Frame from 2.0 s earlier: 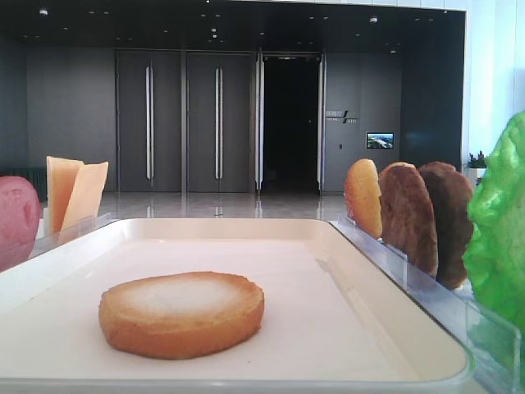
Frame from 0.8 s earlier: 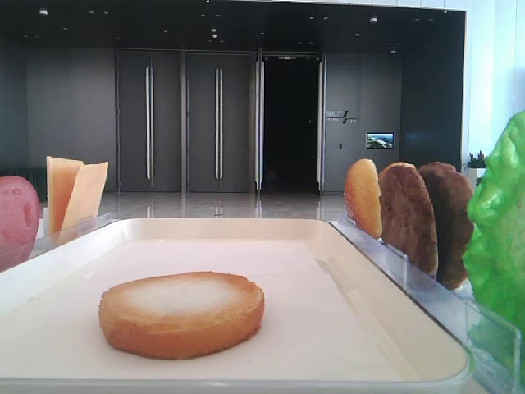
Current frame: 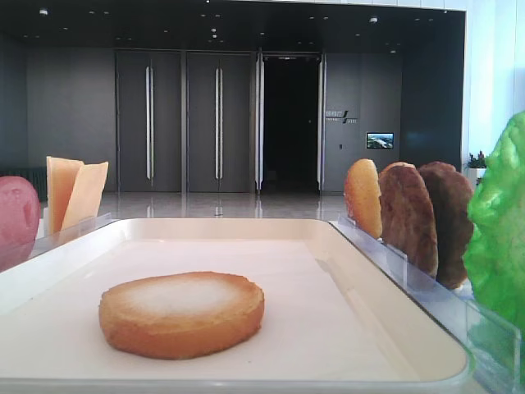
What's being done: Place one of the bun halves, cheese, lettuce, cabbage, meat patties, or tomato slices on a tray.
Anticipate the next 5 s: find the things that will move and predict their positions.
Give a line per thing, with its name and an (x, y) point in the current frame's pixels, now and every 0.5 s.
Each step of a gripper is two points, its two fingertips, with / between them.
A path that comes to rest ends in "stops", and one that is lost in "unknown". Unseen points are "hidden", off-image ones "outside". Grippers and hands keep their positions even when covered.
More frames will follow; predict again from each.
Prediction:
green lettuce leaf: (522, 240) (522, 240) (522, 240) (522, 240) (522, 240) (522, 240) (522, 240) (522, 240) (502, 209) (390, 139) (239, 57)
robot's right gripper: outside outside outside outside outside outside (486, 129)/outside (511, 137)/outside (522, 129)/outside outside outside

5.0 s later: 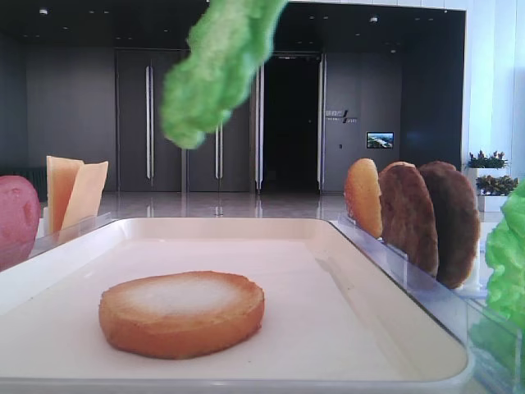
green lettuce leaf: (226, 51) (229, 76) (196, 92) (177, 91) (174, 92) (175, 118) (156, 159) (133, 168) (125, 183) (98, 199) (122, 214)
robot's right gripper: outside outside (219, 15)/(226, 24) (206, 7)/(213, 16) (206, 6)/(213, 15) (202, 47)/(208, 55) (194, 91)/(200, 98) (163, 107)/(169, 114) (158, 104)/(164, 112) (139, 124)/(145, 133) (160, 134)/(166, 142)

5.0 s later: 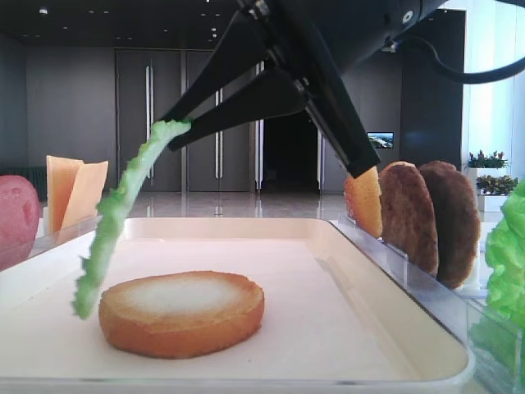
green lettuce leaf: (121, 214) (124, 209) (128, 225) (132, 240) (135, 246) (140, 261) (147, 284) (156, 301) stops
robot's right gripper: (157, 133)/(163, 141) (161, 132)/(167, 140) (163, 151)/(169, 158) (166, 158)/(172, 165) (168, 162)/(174, 169) (155, 150)/(191, 190) (156, 157)/(211, 211) (248, 144)/(301, 175) (382, 98)/(432, 115) outside outside

